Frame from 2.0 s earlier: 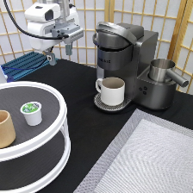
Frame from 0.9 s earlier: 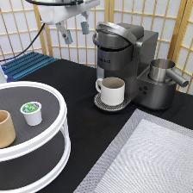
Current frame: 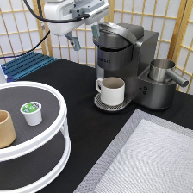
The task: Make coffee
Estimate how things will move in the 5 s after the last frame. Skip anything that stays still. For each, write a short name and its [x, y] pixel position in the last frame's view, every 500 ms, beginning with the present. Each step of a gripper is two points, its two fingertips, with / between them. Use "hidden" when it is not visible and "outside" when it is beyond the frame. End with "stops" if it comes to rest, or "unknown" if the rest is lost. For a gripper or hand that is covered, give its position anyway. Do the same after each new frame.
coffee machine lid with silver handle: [116, 36] [116, 33] [118, 27] [119, 22] [120, 20] stops

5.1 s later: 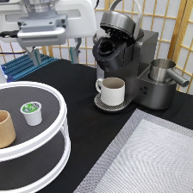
white coffee pod with green top: [31, 114] [31, 114] [31, 114] [31, 114] [31, 114] [31, 114] [31, 114] [31, 114] [31, 114] [29, 110] [37, 93]
gripper: outside outside outside outside/[15, 2] outside/[11, 8] [19, 4]/[14, 15] [22, 10]/[18, 22] [24, 12]/[21, 24] [24, 12]/[21, 24] [23, 14]/[21, 22] outside/[21, 4]

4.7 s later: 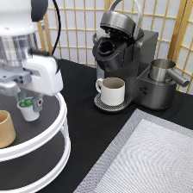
white coffee pod with green top: [29, 109] [43, 82] [57, 55] [69, 38] [77, 26] [83, 23] [90, 26] [97, 28] [100, 32] [101, 38] [102, 43]
gripper: [22, 12]/[20, 19] outside outside outside outside outside outside outside outside outside outside

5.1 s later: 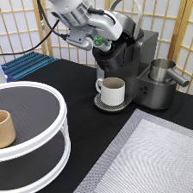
white coffee pod with green top: [102, 44] [103, 46] [104, 47] [105, 46] [107, 46] [105, 46] [105, 46] [105, 46] [105, 46] [106, 46] [111, 45]
coffee machine lid with silver handle: [121, 19] [121, 19] [120, 19] [120, 21] [119, 22] [120, 20] [121, 19] [121, 19] [121, 19] [120, 20] [118, 27]
gripper: outside outside/[112, 3] outside/[118, 5] outside/[119, 5] outside/[125, 4] outside outside outside outside outside outside

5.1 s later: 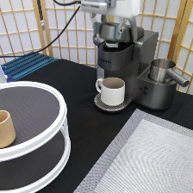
coffee machine lid with silver handle: [117, 28] [117, 30] [117, 29] [117, 29] [117, 29] [117, 31] [116, 37] [116, 39] [116, 41] [115, 41] [116, 37]
gripper: outside outside/[119, 3] outside outside outside outside outside outside/[123, 4] outside/[122, 16] outside/[121, 16] [97, 14]/[105, 32]

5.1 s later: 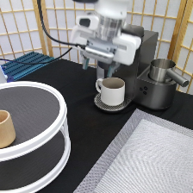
coffee machine lid with silver handle: [116, 37] [116, 35] [116, 32] [116, 32] [116, 32] [116, 32] [116, 33] [115, 38] [115, 37] stops
gripper: [99, 17]/[107, 35] [94, 3]/[103, 24] outside outside outside outside outside outside outside outside outside

